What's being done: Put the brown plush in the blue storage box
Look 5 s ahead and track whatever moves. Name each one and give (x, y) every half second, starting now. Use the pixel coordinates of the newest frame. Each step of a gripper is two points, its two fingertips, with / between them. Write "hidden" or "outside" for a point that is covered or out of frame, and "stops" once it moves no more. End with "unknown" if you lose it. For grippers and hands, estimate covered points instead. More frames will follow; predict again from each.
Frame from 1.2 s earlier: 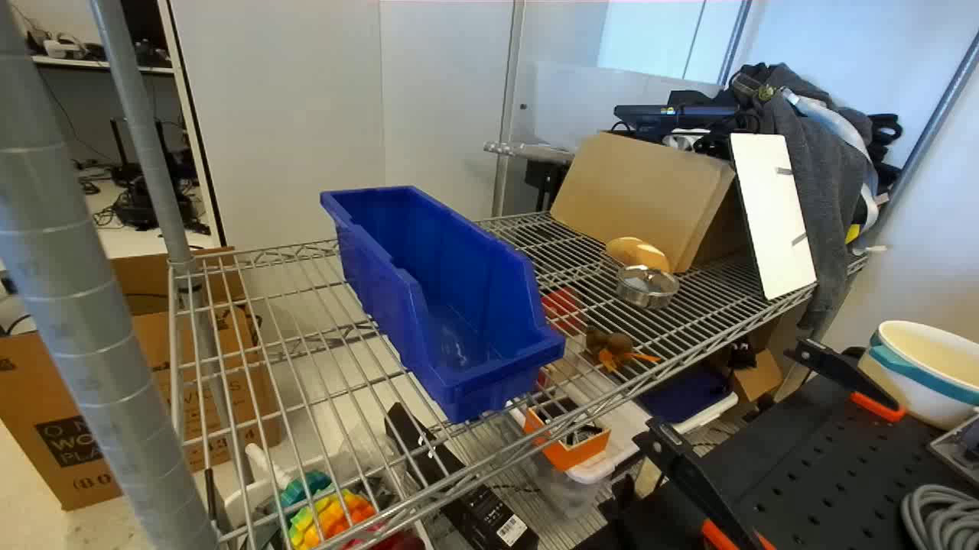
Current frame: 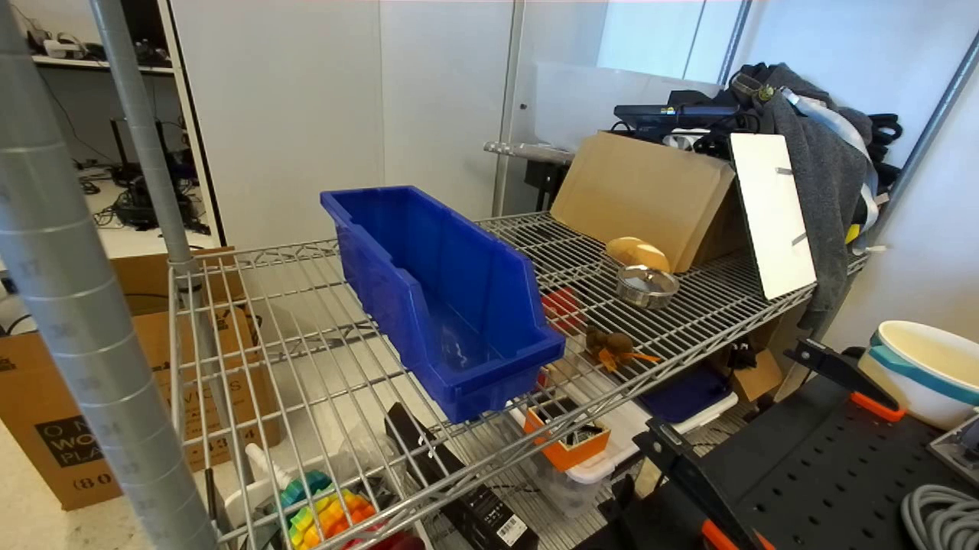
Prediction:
brown bread-shaped plush: (638, 257) (638, 257) (638, 257) (638, 257) (638, 257) (640, 257) (617, 220) (554, 196) (474, 191) (436, 206) (424, 225)
gripper: outside (793, 53)/(733, 49) (719, 140)/(666, 141) (683, 190)/(634, 194) (669, 231)/(622, 237) (666, 256)/(631, 263) (635, 233)/(625, 235) (563, 180)/(558, 180) (489, 186)/(482, 187) (426, 228)/(417, 230) (442, 225)/(433, 228)

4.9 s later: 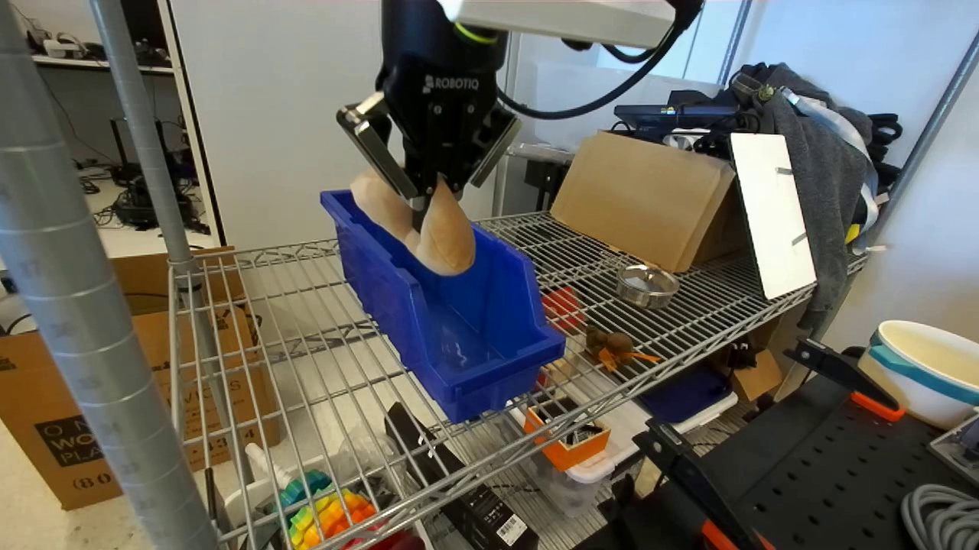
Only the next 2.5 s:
brown bread-shaped plush: (416, 225) (461, 252) (465, 291) (459, 313) (453, 329) (446, 345)
gripper: (437, 225)/(427, 228) (480, 251)/(472, 254) (483, 294)/(476, 297) (472, 319)/(465, 323) (474, 317)/(453, 327) (483, 297)/(427, 323)

